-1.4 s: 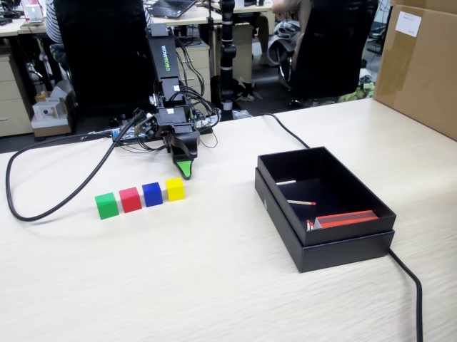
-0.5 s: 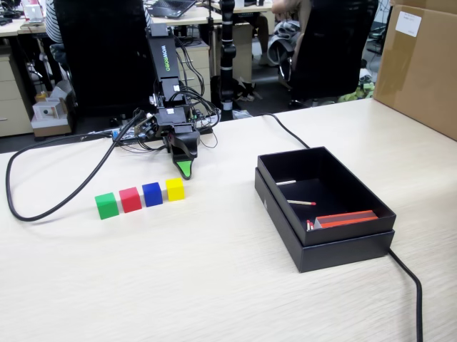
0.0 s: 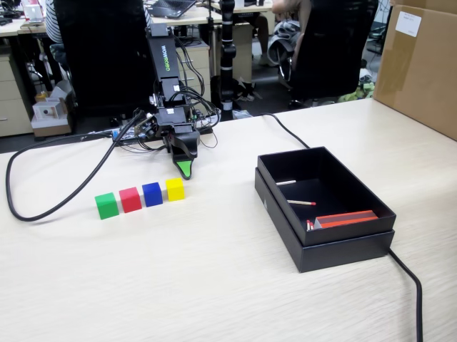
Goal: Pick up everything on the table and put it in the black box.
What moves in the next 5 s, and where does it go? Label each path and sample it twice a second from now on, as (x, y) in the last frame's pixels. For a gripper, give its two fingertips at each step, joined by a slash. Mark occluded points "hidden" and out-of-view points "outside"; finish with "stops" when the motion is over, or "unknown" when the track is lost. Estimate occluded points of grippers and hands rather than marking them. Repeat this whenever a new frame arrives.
green cube: (107, 206) (107, 206) (107, 206) (107, 206) (107, 206) (107, 206) (106, 206) (140, 185) (211, 148) (282, 159) (302, 188)
black robot gripper: (187, 178)/(186, 160) (183, 174)/(185, 161) (179, 169)/(183, 162) (150, 165)/(155, 163) (109, 168)/(114, 173) (105, 193)/(106, 205) (104, 201)/(102, 218) (134, 187)/(136, 200) (201, 161)/(214, 161) (274, 167)/(291, 164) (286, 187)/(311, 189)

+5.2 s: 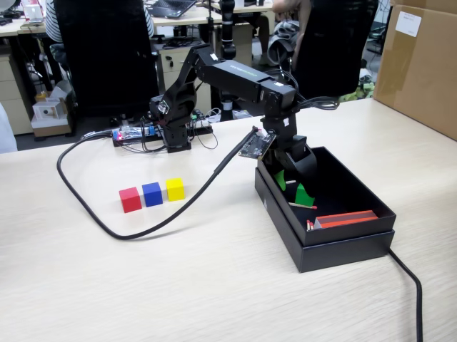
red cube: (130, 199) (130, 199) (130, 199) (130, 199) (130, 199) (155, 192) (217, 175) (280, 157) (290, 171) (286, 192) (286, 192)
black robot gripper: (283, 190)/(313, 196) (224, 181)/(246, 189) (164, 172)/(179, 182) (130, 183)/(142, 193) (128, 195)/(136, 206) (153, 190)/(159, 200) (213, 172)/(227, 179) (272, 155)/(295, 157) (280, 161)/(306, 163) (274, 172)/(303, 175) (207, 146)/(227, 144)

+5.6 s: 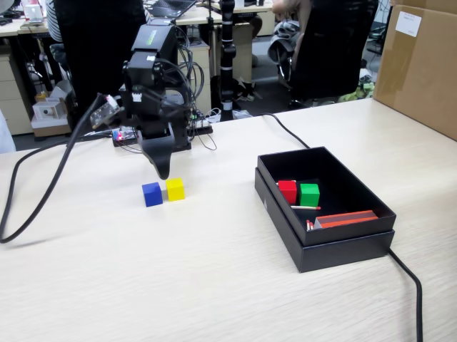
blue cube: (152, 194) (152, 194) (152, 194) (171, 169) (248, 160) (303, 166) (306, 176) stops
black robot gripper: (159, 170)/(164, 179) (152, 189)/(157, 202) (151, 192)/(154, 206) (167, 168)/(172, 178) (241, 158)/(255, 167) (295, 161)/(313, 170) (288, 162)/(309, 167) (248, 152)/(269, 154) (179, 153)/(191, 165) (176, 170)/(184, 182) (173, 186)/(177, 198)

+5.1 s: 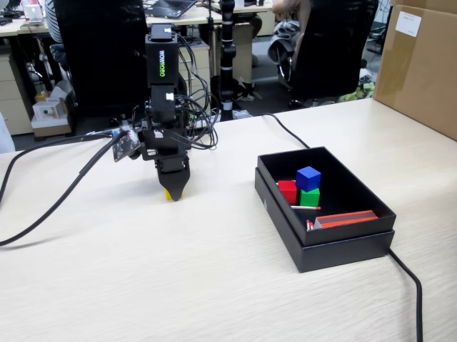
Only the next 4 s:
yellow cube: (174, 189) (235, 147) (281, 164) (283, 177) stops
black robot gripper: (173, 188)/(176, 200) (229, 144)/(245, 155) (274, 159)/(294, 170) (244, 143)/(261, 138) (195, 133)/(205, 120) (184, 160)/(191, 149) (185, 173)/(187, 159) (185, 180)/(184, 161) (185, 180)/(184, 161)

